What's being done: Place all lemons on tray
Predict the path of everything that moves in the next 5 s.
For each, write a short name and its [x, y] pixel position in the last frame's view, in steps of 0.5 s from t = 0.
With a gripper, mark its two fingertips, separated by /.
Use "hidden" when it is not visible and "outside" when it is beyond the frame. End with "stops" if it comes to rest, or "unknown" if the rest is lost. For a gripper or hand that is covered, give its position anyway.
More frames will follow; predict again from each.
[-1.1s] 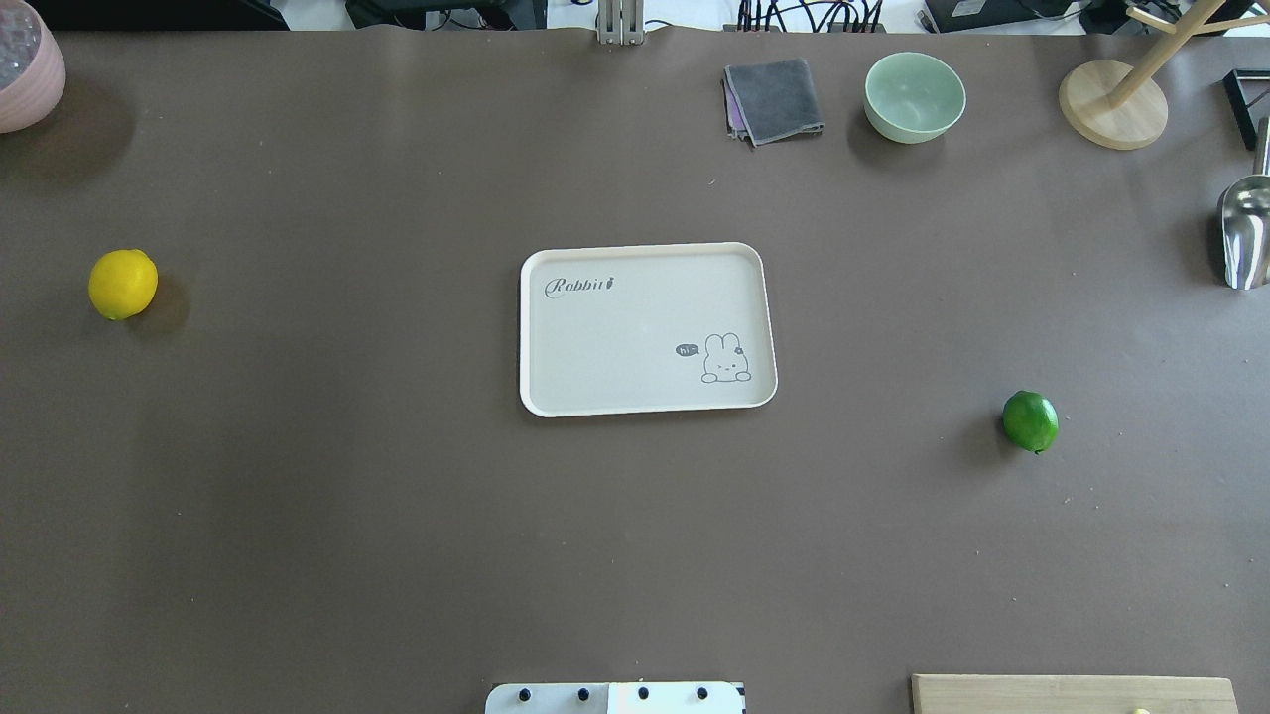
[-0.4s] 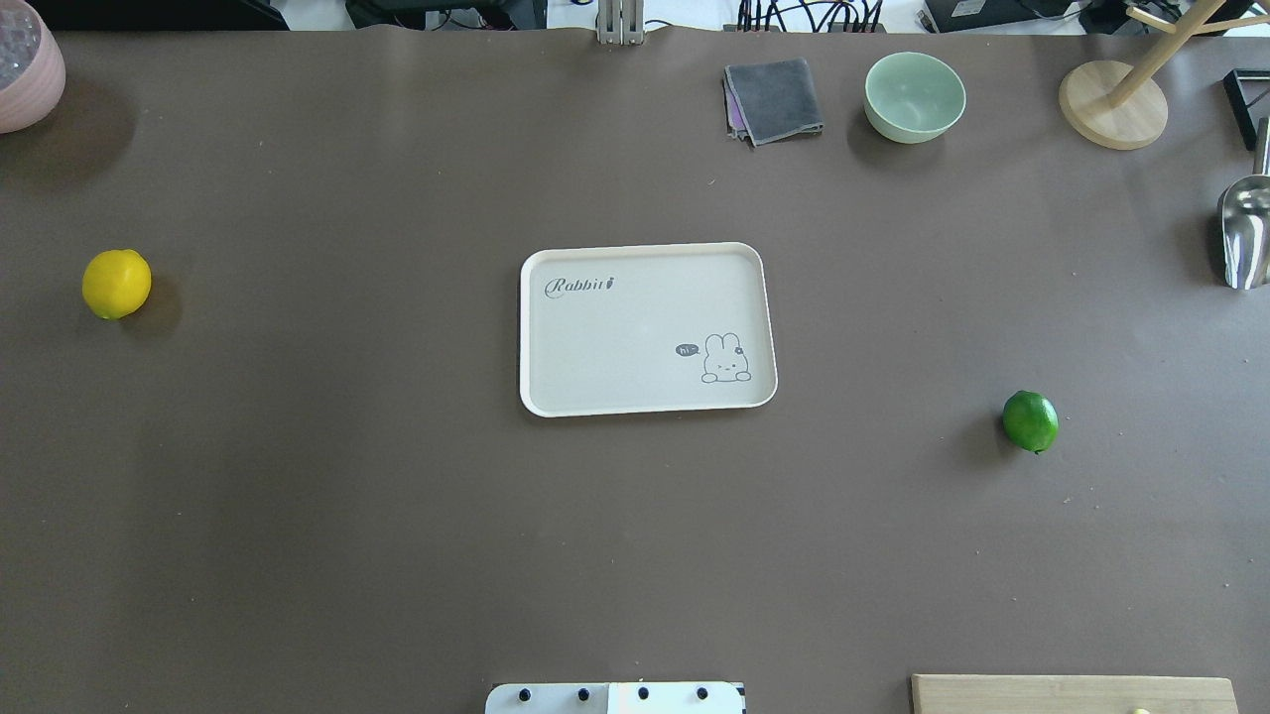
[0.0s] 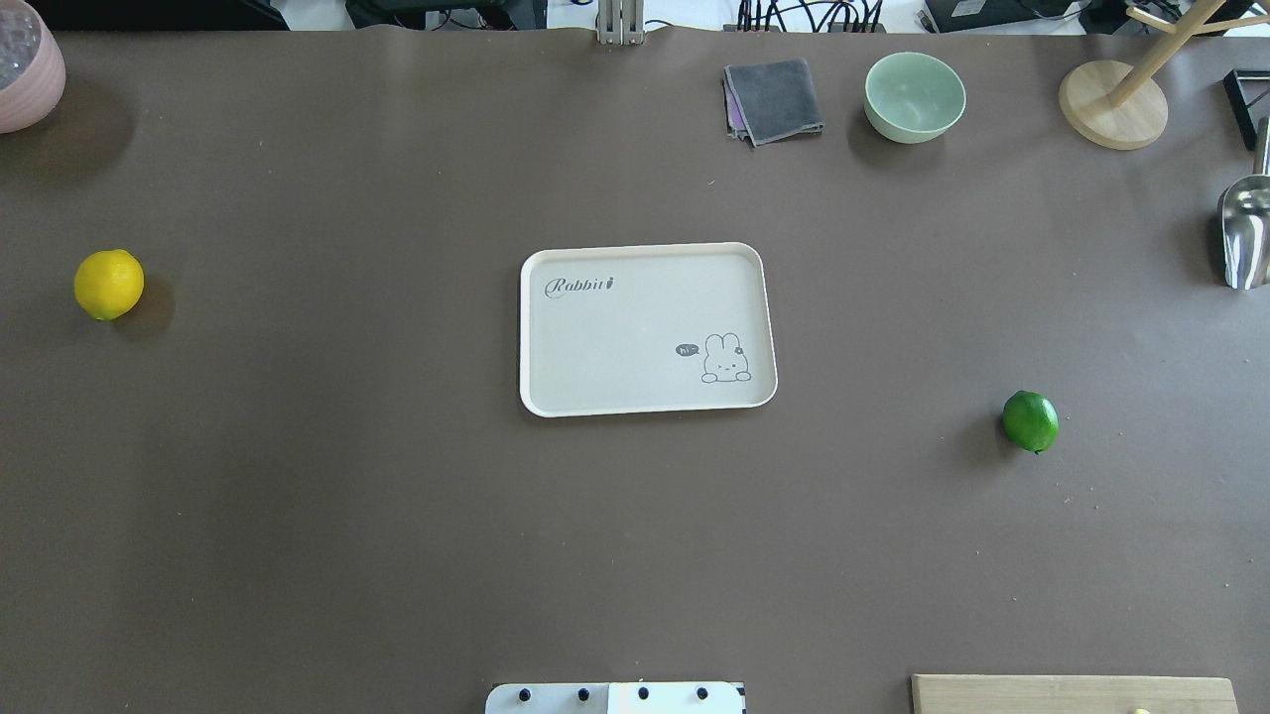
green lime: [1030, 420] [1030, 420] [1030, 420] [1030, 420] [1030, 420] [1030, 420] [1030, 420] [1030, 420] [1030, 420] [1007, 412] [917, 388]
robot's left gripper: outside outside outside outside outside outside outside/[35, 255] [6, 238]/[79, 248] [26, 239]/[99, 247] [34, 246]/[106, 252] [43, 262]/[114, 267]
robot's right gripper: outside outside outside outside outside outside [1131, 322]/[1187, 310] [1004, 360]/[1064, 349] [994, 412]/[1049, 402] [991, 430]/[1026, 423] [869, 381]/[905, 379]

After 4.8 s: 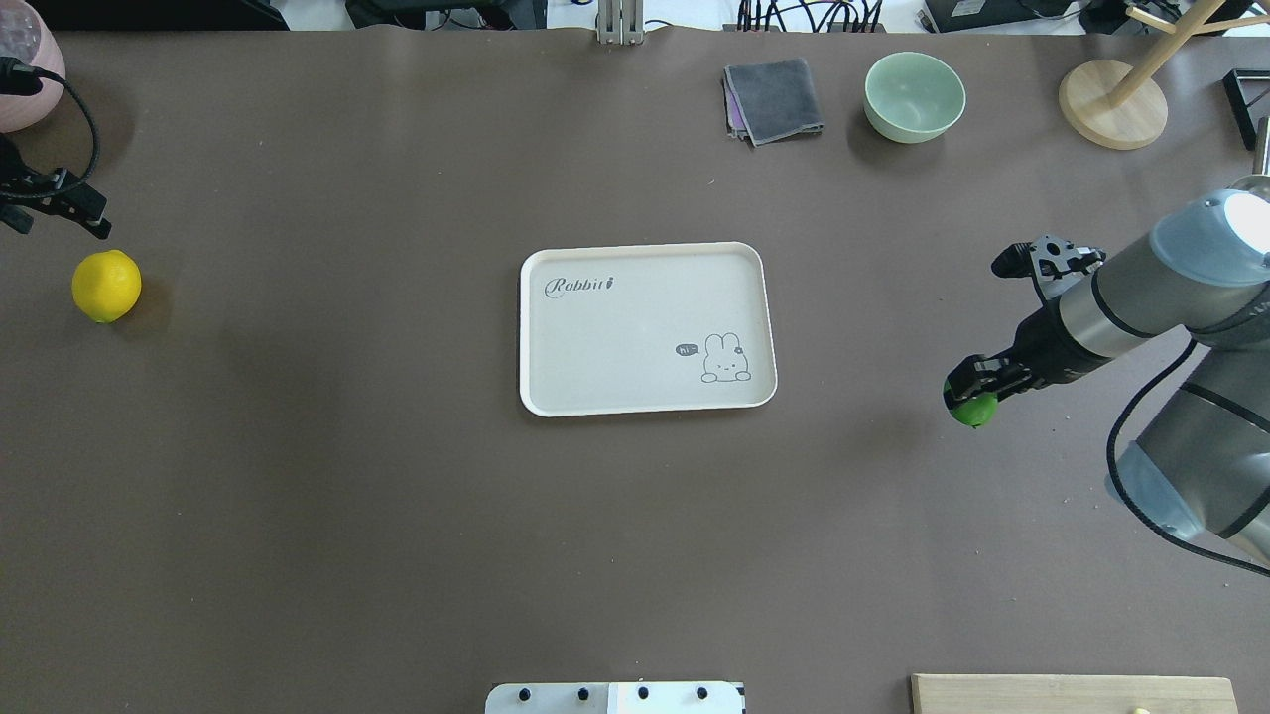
yellow lemon: [107, 286] [107, 286] [102, 287] [94, 289] [146, 268] [268, 231] [377, 256] [486, 281] [595, 305] stops
green lime: [972, 399] [812, 368] [738, 368] [703, 371] [696, 363] stops
robot's left gripper: [43, 254]/[114, 259] [47, 275]/[115, 281] [64, 287]/[128, 293] [77, 301]/[125, 305] [120, 282]/[167, 282] [294, 254]/[343, 242] [479, 307]/[529, 292] [551, 329]/[600, 314] [468, 306]/[540, 295] [210, 249]/[284, 263] outside/[20, 282]
robot's right gripper: [926, 399]/[961, 395] [777, 368]/[816, 366] [688, 373]/[729, 372] [674, 375]/[715, 373] [668, 367]/[709, 365] [666, 342]/[730, 343] [720, 294]/[790, 300] [809, 283]/[877, 286] [917, 281]/[986, 281] [1092, 286]/[1160, 275] outside

